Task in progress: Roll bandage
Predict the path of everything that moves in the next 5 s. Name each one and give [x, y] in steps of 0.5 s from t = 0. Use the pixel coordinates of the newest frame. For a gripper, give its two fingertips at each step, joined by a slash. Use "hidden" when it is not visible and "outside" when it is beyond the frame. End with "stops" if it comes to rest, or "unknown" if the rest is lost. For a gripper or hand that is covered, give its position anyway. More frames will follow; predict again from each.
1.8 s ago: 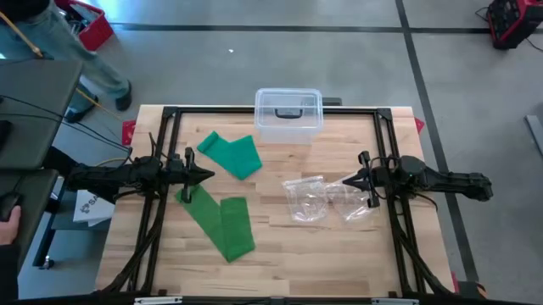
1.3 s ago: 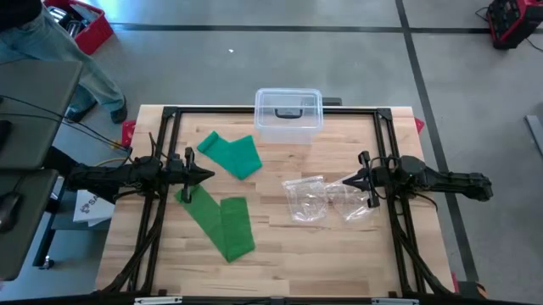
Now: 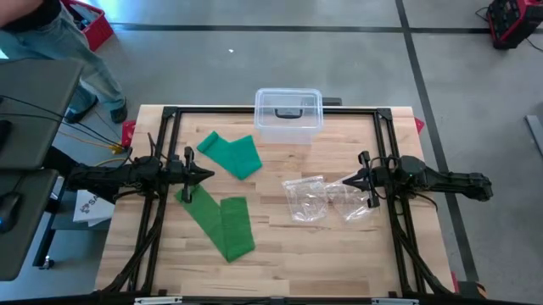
teal bandage: [232, 155] [232, 155] [232, 155] [232, 155] [232, 155] [232, 155] [232, 155] [232, 155] [233, 162] [240, 186] [246, 201]
robot's left gripper: [214, 173]/[214, 173] [214, 173]/[214, 173] [214, 173]/[214, 173] [214, 173]/[214, 173] [211, 169]/[211, 169] [196, 158]/[196, 158] [177, 146]/[177, 147] [182, 145]/[182, 146] [184, 146]/[183, 146] [187, 153]/[187, 153] [193, 160]/[193, 160]
robot's right gripper: [342, 182]/[342, 182] [342, 182]/[342, 182] [363, 168]/[363, 168] [347, 146]/[347, 146] [311, 143]/[311, 143] [250, 149]/[249, 142] [215, 162]/[213, 149] [217, 162]/[218, 151] [229, 171]/[230, 165] [247, 205]/[247, 204] [248, 217]/[249, 210]

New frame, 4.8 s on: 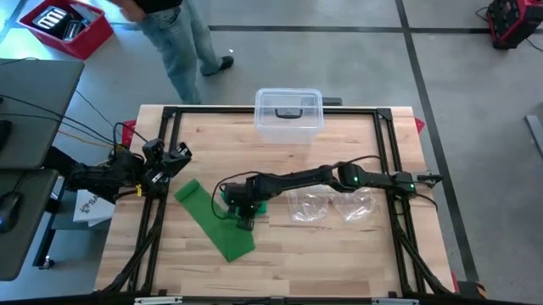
teal bandage: [244, 202] [248, 199] [249, 199] [249, 199] [253, 196] [257, 193] [271, 189] [276, 190] [286, 200] [289, 206] [291, 210]
robot's left gripper: [191, 159]/[191, 159] [194, 160]/[194, 160] [194, 160]/[194, 161] [195, 161]/[195, 161] [198, 164]/[198, 165] [198, 166]/[198, 166] [207, 173]/[207, 173] [215, 179]/[215, 179] [239, 185]/[239, 185] [260, 185]/[260, 190] [277, 190]/[275, 199]
robot's right gripper: [247, 217]/[247, 213] [245, 210]/[243, 200] [239, 194]/[236, 184] [236, 197]/[232, 189] [238, 195]/[236, 191] [244, 177]/[244, 177] [269, 168]/[269, 167] [287, 176]/[287, 175] [297, 189]/[297, 187] [296, 196]/[296, 194] [297, 197]/[297, 195]

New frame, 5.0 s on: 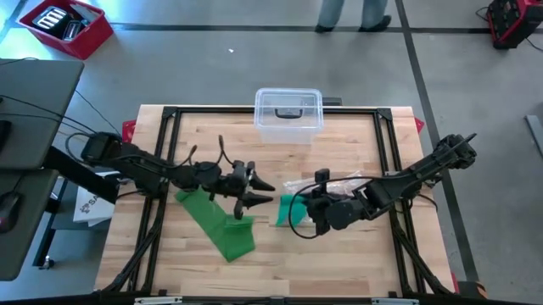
teal bandage: [291, 210] [292, 208] [290, 207] [289, 206] [289, 206] [291, 206] [277, 198] [266, 193] [261, 184] [267, 194] [274, 199]
robot's left gripper: [276, 190]/[274, 199] [283, 193]/[281, 201] [285, 190]/[284, 198] [285, 190]/[284, 197] [284, 193]/[284, 194] [284, 193]/[284, 193] [263, 178]/[263, 178] [255, 174]/[255, 174] [240, 164]/[240, 164] [221, 156]/[221, 156] [241, 174]/[241, 174]
robot's right gripper: [297, 198]/[297, 196] [300, 195]/[300, 193] [297, 195]/[297, 193] [295, 194]/[295, 192] [294, 194]/[294, 192] [294, 199]/[294, 188] [299, 217]/[298, 206] [288, 220]/[285, 211] [289, 209]/[289, 209] [317, 254]/[317, 254] [305, 232]/[305, 232]

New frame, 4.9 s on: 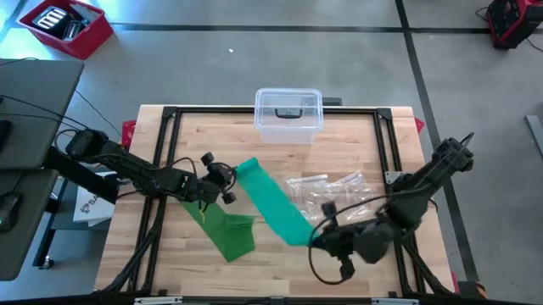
teal bandage: [274, 202] [275, 186] [262, 206] [254, 223] [255, 227] [266, 207] [261, 180] [258, 176] [259, 178] [267, 186] [270, 198]
robot's left gripper: [238, 169]/[238, 169] [246, 201]/[246, 201] [231, 247]/[231, 247] [232, 229]/[232, 229] [244, 225]/[244, 225] [260, 187]/[260, 187] [254, 145]/[254, 145] [250, 148]/[250, 148] [247, 149]/[247, 149] [243, 146]/[243, 146] [245, 168]/[245, 168]
robot's right gripper: [307, 244]/[307, 244] [305, 153]/[305, 153] [288, 150]/[288, 150] [282, 208]/[282, 205] [297, 211]/[297, 201] [302, 245]/[300, 237] [285, 222]/[284, 214] [273, 211]/[270, 204] [278, 211]/[278, 211] [293, 234]/[293, 234] [298, 251]/[298, 250]

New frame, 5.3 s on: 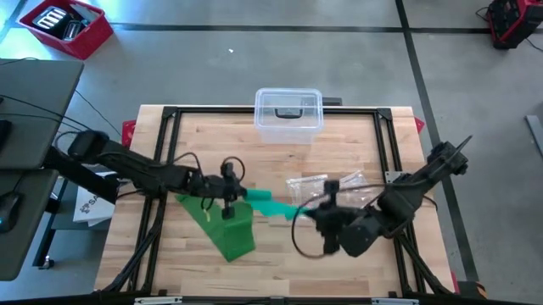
teal bandage: [271, 206] [276, 210] [268, 219] [263, 220] [263, 218] [260, 206] [256, 194] [255, 185] [262, 193] [268, 200] [269, 199]
robot's left gripper: [250, 193]/[250, 193] [257, 232]/[257, 232] [247, 235]/[247, 235] [252, 219]/[252, 219] [255, 203]/[255, 203] [250, 172]/[250, 172] [248, 168]/[248, 168] [244, 169]/[244, 169] [246, 187]/[246, 188] [252, 205]/[252, 205] [253, 198]/[253, 198]
robot's right gripper: [303, 211]/[303, 211] [313, 156]/[313, 156] [280, 198]/[280, 198] [281, 219]/[281, 214] [298, 217]/[297, 207] [285, 225]/[283, 216] [266, 217]/[263, 209] [275, 214]/[275, 214] [282, 215]/[282, 215] [283, 182]/[283, 182] [280, 195]/[280, 195]

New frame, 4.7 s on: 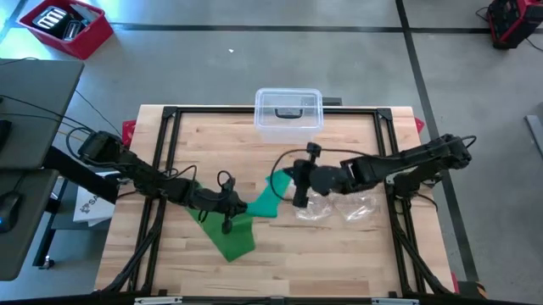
teal bandage: [268, 197] [269, 200] [267, 200] [260, 194] [257, 197] [263, 197] [265, 203] [267, 201] [265, 211] [264, 207] [265, 202]
robot's left gripper: [253, 210]/[253, 210] [258, 193]/[258, 193] [246, 187]/[246, 187] [233, 190]/[233, 190] [238, 186]/[238, 186] [244, 222]/[244, 222] [247, 195]/[247, 195] [251, 214]/[251, 214] [244, 238]/[244, 238] [244, 225]/[244, 225] [249, 205]/[249, 205]
robot's right gripper: [283, 169]/[283, 169] [285, 220]/[285, 220] [294, 221]/[294, 221] [302, 209]/[302, 209] [285, 209]/[285, 209] [293, 153]/[293, 153] [280, 215]/[280, 215] [274, 171]/[274, 171] [277, 176]/[277, 176] [271, 201]/[271, 199] [287, 197]/[287, 188]

